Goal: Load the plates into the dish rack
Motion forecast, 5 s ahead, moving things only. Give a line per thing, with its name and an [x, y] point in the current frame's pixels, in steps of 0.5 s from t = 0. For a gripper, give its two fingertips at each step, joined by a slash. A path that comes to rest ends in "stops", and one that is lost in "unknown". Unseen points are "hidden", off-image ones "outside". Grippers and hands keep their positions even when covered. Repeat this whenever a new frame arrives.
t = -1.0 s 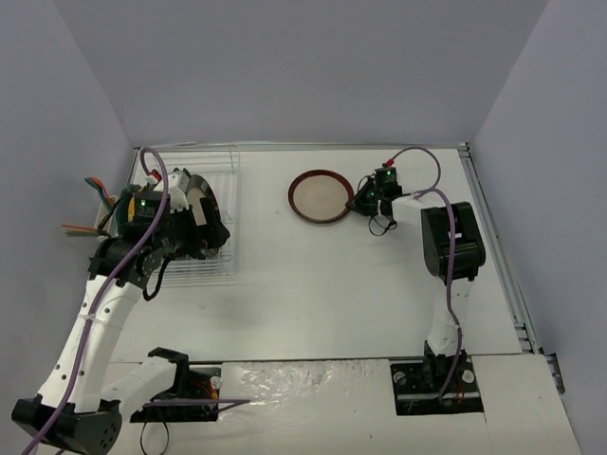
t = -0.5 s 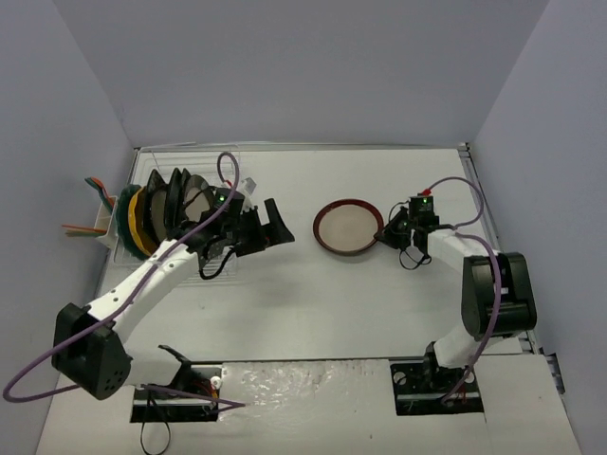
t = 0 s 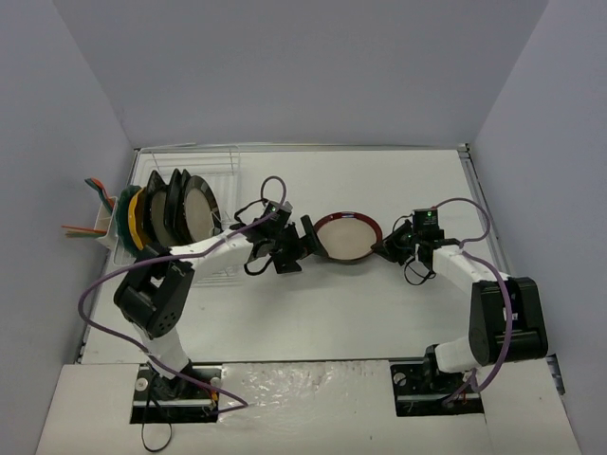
red-rimmed cream plate: [347, 237] [346, 241] [347, 239] [341, 240] [290, 218] [222, 190] [217, 207] [217, 217] stops
robot's left gripper: [303, 267]/[326, 254] [320, 261]/[339, 245] [332, 247]/[334, 245] [325, 247]/[327, 245] [285, 207]/[289, 207] [201, 187]/[206, 188] [205, 197]/[209, 198] [211, 212]/[216, 212] [193, 196]/[219, 197] [123, 197]/[169, 193] [112, 272]/[155, 265]
robot's right gripper: [374, 248]/[375, 249] [370, 257]/[370, 257] [371, 262]/[371, 262] [368, 244]/[379, 263] [376, 221]/[397, 238] [378, 225]/[400, 240] [379, 225]/[402, 240] [379, 225]/[402, 240] [380, 225]/[403, 239] [394, 192]/[423, 199] [425, 192]/[464, 193]

